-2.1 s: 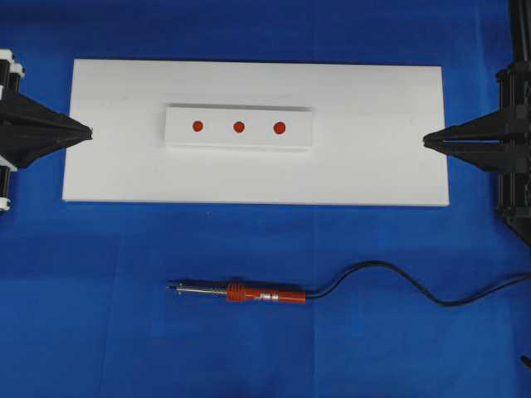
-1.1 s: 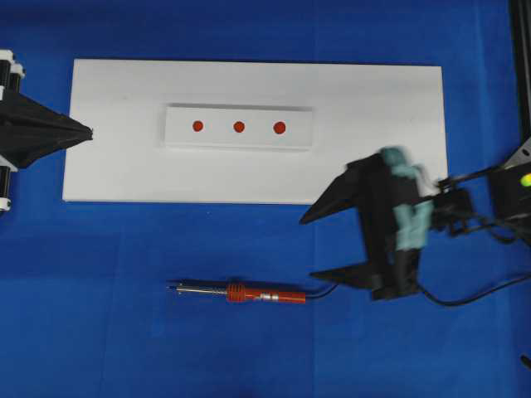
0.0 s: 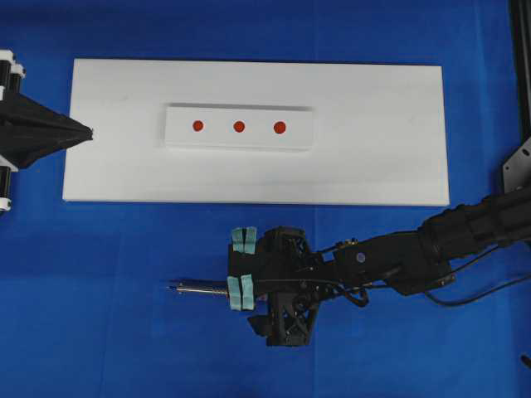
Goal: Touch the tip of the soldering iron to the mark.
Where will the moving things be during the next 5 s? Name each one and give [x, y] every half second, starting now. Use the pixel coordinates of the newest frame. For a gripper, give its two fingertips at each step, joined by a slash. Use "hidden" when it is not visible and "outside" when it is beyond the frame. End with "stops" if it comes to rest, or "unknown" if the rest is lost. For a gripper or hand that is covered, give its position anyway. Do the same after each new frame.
red-handled soldering iron: [239, 293] [239, 296] [239, 299] [251, 280] [256, 270] [265, 185] [275, 117] [291, 115] [304, 116] [307, 117] [298, 120]
robot's left gripper: [86, 127]/[86, 132] [88, 129]/[87, 135] [87, 132]/[86, 137] [86, 144]/[85, 149] [85, 147]/[84, 152] [86, 151]/[85, 156] stops
robot's right gripper: [250, 329]/[256, 278] [256, 308]/[256, 301] [254, 308]/[254, 301] [270, 287]/[270, 279] [276, 274]/[276, 266] [277, 196]/[277, 188] [285, 118]/[287, 110] [291, 117]/[292, 109] [324, 121]/[325, 113] stops

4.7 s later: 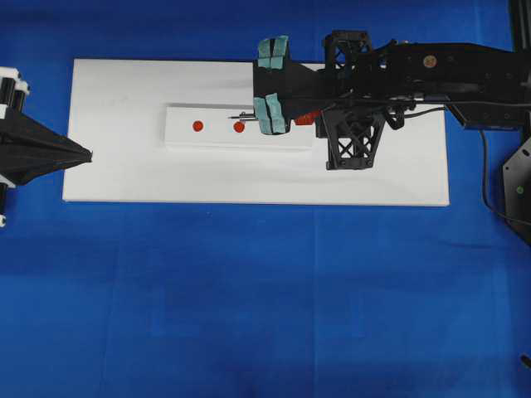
red-handled soldering iron: [307, 117] [292, 122] [274, 124] [268, 125] [267, 125] [266, 124] [265, 124] [265, 124] [266, 117] [267, 101] [286, 96]
robot's right gripper: [327, 121]/[328, 113] [315, 124]/[316, 117] [289, 129]/[290, 122] [284, 129]/[284, 122] [284, 128]/[285, 121] [283, 128]/[283, 121] [283, 128]/[284, 121] [283, 127]/[284, 121] [284, 127]/[285, 120] [287, 101]/[288, 94] [296, 100]/[297, 92]

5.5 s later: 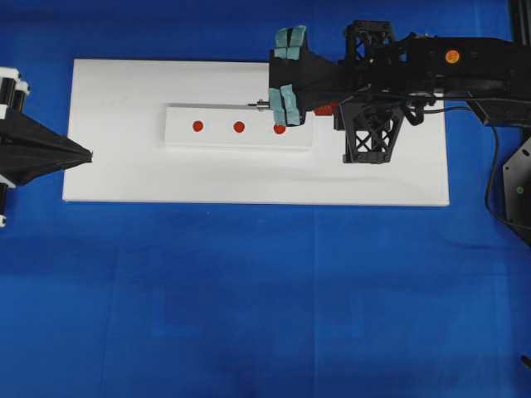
red-handled soldering iron: [328, 107] [325, 112] [309, 127] [308, 126] [306, 126] [305, 126] [305, 126] [302, 111] [312, 101] [333, 104] [353, 107]
robot's right gripper: [345, 112]/[346, 104] [343, 117]/[344, 109] [328, 130]/[329, 123] [323, 130]/[324, 123] [323, 130]/[324, 123] [324, 130]/[325, 123] [324, 130]/[325, 123] [321, 119]/[322, 112] [321, 98]/[322, 90] [351, 104]/[352, 96] [383, 110]/[384, 102]

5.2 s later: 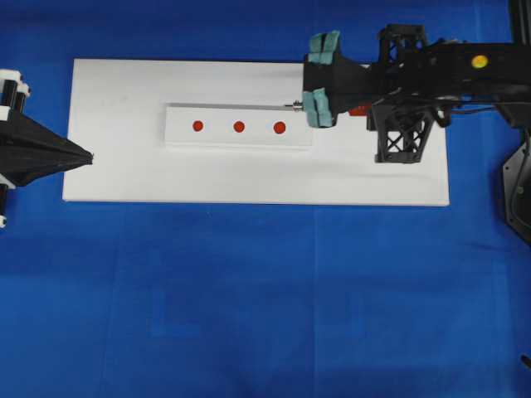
red-handled soldering iron: [362, 108] [355, 117] [348, 126] [350, 128] [352, 127] [351, 126] [350, 126] [351, 123] [364, 95] [362, 104] [360, 201]
robot's right gripper: [380, 113]/[381, 105] [373, 129]/[373, 122] [366, 133]/[366, 126] [368, 132]/[369, 125] [371, 131]/[372, 124] [370, 131]/[371, 124] [370, 131]/[370, 124] [369, 128]/[370, 121] [381, 101]/[382, 94] [378, 111]/[380, 103] [374, 206]/[377, 198]

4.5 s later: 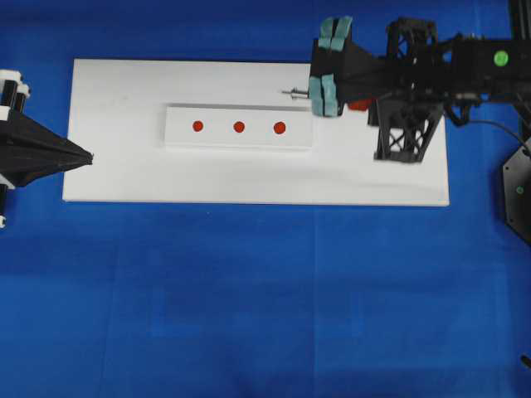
red-handled soldering iron: [362, 100] [360, 199] [357, 253] [300, 256] [252, 262] [244, 277] [239, 286] stops
robot's right gripper: [378, 109]/[380, 101] [374, 203]/[377, 195] [375, 258]/[377, 250] [305, 257]/[306, 249] [271, 261]/[272, 253] [257, 277]/[258, 270] [250, 293]/[251, 286] [249, 293]/[250, 285] [251, 307]/[259, 256] [267, 288]/[279, 231] [267, 250]/[281, 192]

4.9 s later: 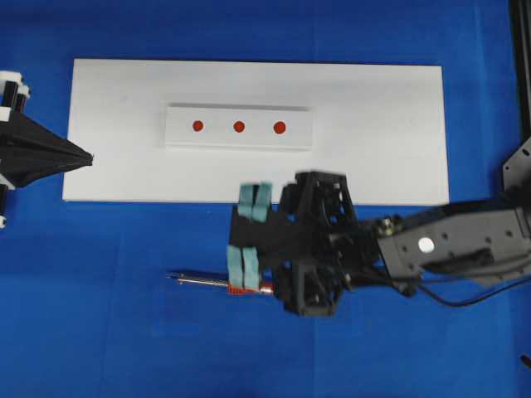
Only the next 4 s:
robot's right gripper: [271, 272]/[284, 213] [260, 169]/[276, 114] [304, 156]/[320, 96] [408, 144]/[421, 80] [451, 156]/[460, 98] [453, 159]/[461, 104] stops

